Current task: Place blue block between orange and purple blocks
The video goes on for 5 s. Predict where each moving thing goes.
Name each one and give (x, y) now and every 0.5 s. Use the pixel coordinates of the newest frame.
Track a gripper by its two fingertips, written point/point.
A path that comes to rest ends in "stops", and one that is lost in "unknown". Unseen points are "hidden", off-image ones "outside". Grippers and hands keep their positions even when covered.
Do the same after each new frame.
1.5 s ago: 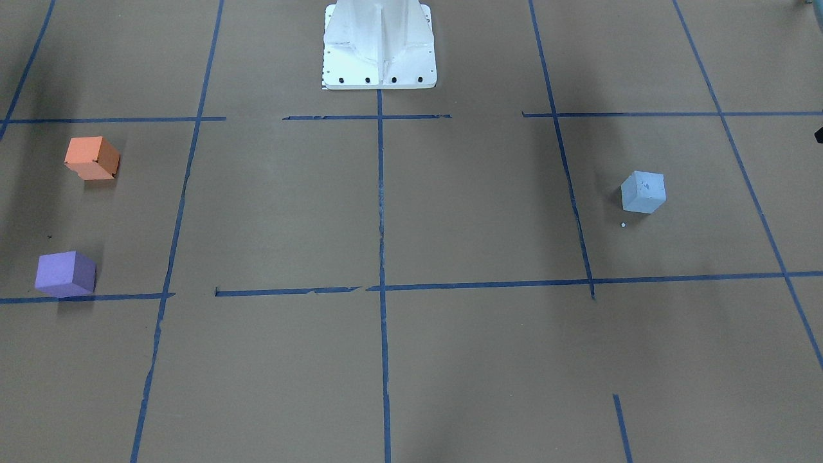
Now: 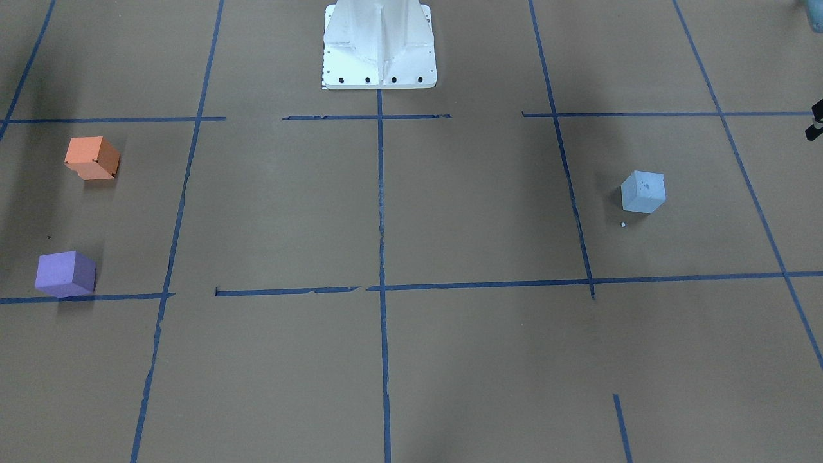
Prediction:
light blue block: (643, 192) (643, 192) (643, 192) (643, 192) (602, 191) (558, 191) (531, 190) hidden hidden hidden hidden
robot's left gripper: outside/(805, 139) (755, 165)/(709, 158) (670, 180)/(628, 175) (669, 188)/(627, 185) (666, 201)/(625, 198) (613, 202)/(590, 200) (494, 195)/(470, 193) (401, 193)/(377, 193) (389, 201)/(366, 202) (398, 204)/(361, 206) (442, 193)/(395, 192)
robot's right gripper: outside outside outside outside outside outside outside outside outside outside (149, 175)/(99, 178)

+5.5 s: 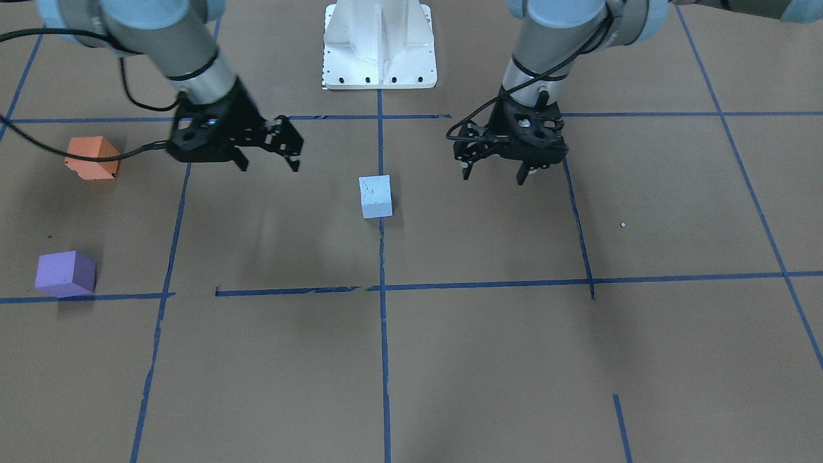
light blue block: (375, 197) (375, 197) (375, 197) (354, 192) (309, 181) (146, 181) (81, 196) (75, 217) stops
robot's left gripper: (541, 183)/(491, 177) (609, 188)/(558, 181) (612, 187)/(560, 181) (612, 187)/(560, 181) (612, 187)/(561, 180) (614, 184)/(562, 179) (611, 178)/(560, 173) (610, 177)/(559, 172) (610, 177)/(559, 173) (623, 178)/(572, 173) (734, 189)/(677, 178)
robot's right gripper: (333, 167)/(287, 165) (396, 191)/(352, 187) (401, 196)/(357, 196) (385, 192)/(360, 193) (271, 167)/(246, 170) (116, 173)/(88, 174) (88, 204)/(60, 203) (88, 218)/(62, 217) (97, 219)/(65, 218) (75, 194)/(23, 194) outside

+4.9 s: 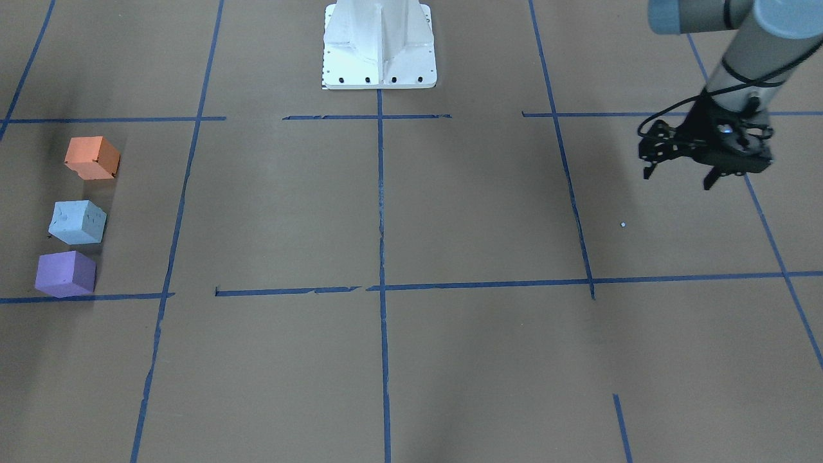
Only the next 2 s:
robot's left gripper: (704, 187)/(649, 176) outside/(797, 181) outside outside outside

